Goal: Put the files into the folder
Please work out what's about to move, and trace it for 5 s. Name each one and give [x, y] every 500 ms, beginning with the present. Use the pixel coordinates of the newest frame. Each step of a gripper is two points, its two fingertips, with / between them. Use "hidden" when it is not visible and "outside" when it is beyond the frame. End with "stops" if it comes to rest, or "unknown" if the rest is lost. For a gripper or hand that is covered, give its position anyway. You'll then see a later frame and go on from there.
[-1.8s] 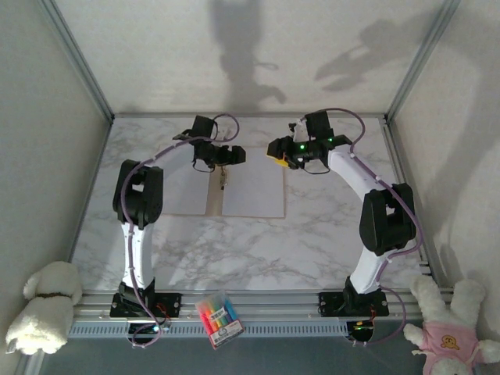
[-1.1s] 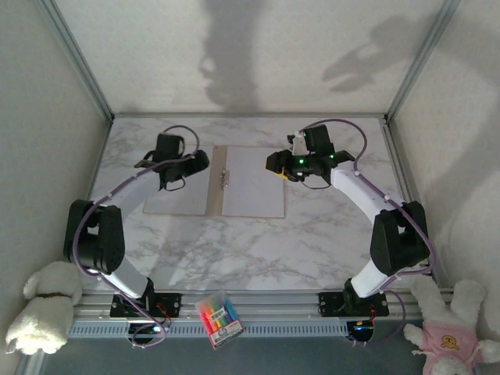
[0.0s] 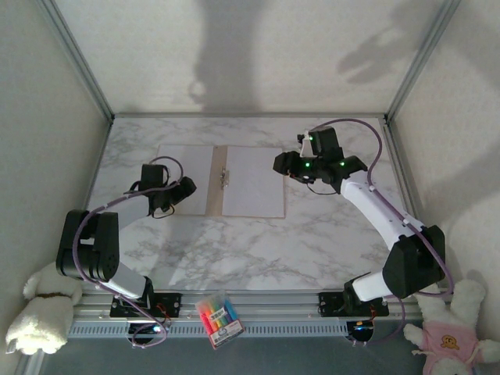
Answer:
open tan folder with white sheets: [217, 180] [217, 180] [225, 177] stops
robot's left gripper: [175, 199]/[192, 188] [181, 203]/[197, 192] [201, 202]/[218, 195] [181, 193]/[198, 183] [172, 201]/[189, 191] stops
robot's right gripper: [274, 167]/[285, 171] [273, 169]/[283, 174] [269, 171]/[279, 175] [261, 168]/[273, 172] [232, 168]/[245, 169] [225, 170]/[238, 171] [220, 165]/[233, 166] [224, 167]/[236, 168] [228, 170]/[237, 170] [231, 169]/[238, 169] [232, 169]/[236, 169]

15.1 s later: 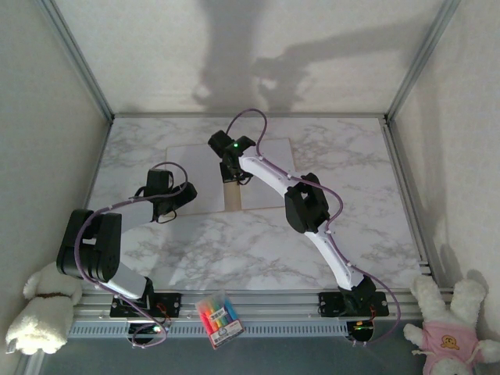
robot's right gripper: [238, 177]/[238, 177] [240, 178]/[240, 178] [241, 174]/[241, 174] [238, 170]/[241, 170] [236, 169]/[242, 169] [234, 165]/[239, 165] [232, 167]/[238, 166] [233, 169]/[238, 169] [235, 171]/[238, 171] [237, 172]/[237, 172] [238, 176]/[238, 176]

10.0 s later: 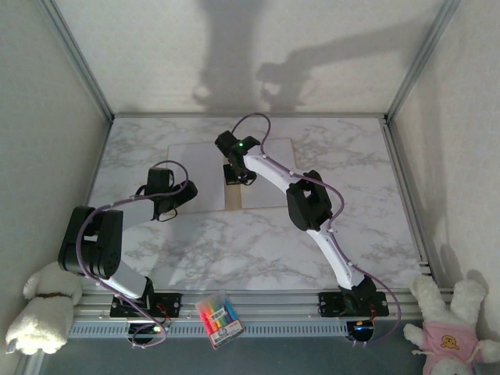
robot's right gripper: [240, 182]/[240, 182] [241, 181]/[241, 181] [241, 182]/[241, 182] [241, 182]/[241, 182] [240, 180]/[240, 180] [241, 181]/[241, 181] [239, 182]/[239, 182] [239, 181]/[239, 181] [240, 180]/[240, 180] [240, 175]/[240, 175] [239, 168]/[243, 168]

